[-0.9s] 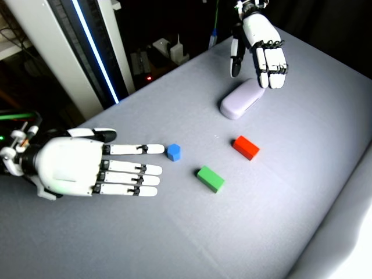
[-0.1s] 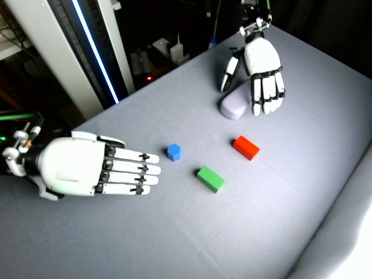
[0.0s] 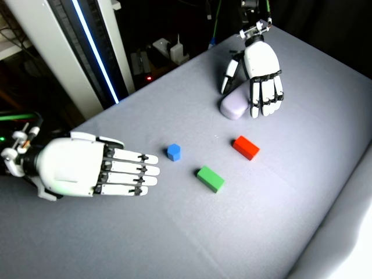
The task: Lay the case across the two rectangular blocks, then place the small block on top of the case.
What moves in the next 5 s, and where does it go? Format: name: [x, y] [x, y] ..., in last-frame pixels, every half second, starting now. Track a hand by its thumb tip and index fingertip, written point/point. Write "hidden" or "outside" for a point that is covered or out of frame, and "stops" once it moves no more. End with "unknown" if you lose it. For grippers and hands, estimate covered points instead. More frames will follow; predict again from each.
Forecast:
lavender case: [242, 99] [244, 100] [239, 99] [235, 121] [232, 141] [232, 153] [235, 159] stops
left robot hand: [123, 146]/[158, 160] [123, 148]/[158, 159] [123, 148]/[158, 159] [124, 148]/[158, 160] [125, 149]/[155, 160] [126, 151]/[152, 160] [127, 153]/[153, 159] [138, 151]/[166, 153] [149, 148]/[178, 147] [160, 147]/[189, 143] [168, 151]/[191, 147]
right robot hand: [223, 94]/[255, 117] [230, 95]/[257, 115] [223, 96]/[248, 116] [220, 115]/[246, 140] [216, 133]/[243, 162] [214, 146]/[243, 176] [215, 151]/[248, 187] [220, 123]/[257, 145] [226, 95]/[266, 104] [231, 73]/[274, 71] [232, 72]/[276, 68]

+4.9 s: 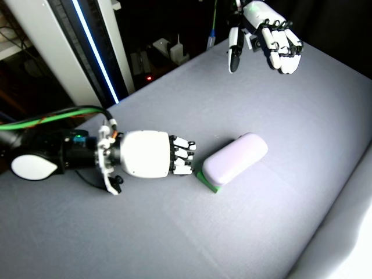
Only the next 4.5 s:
left robot hand: [169, 151]/[192, 146] [168, 151]/[187, 148] [166, 149]/[183, 145] [185, 141]/[202, 135] [217, 140]/[235, 134] [230, 149]/[247, 144] [231, 151]/[248, 148] [233, 151]/[256, 147] [235, 150]/[265, 146] [236, 150]/[270, 145]
right robot hand: [232, 72]/[276, 68] [231, 72]/[275, 69] [230, 72]/[274, 70] [229, 73]/[273, 71] [228, 74]/[272, 73] [226, 75]/[269, 77] [224, 77]/[267, 80] stops

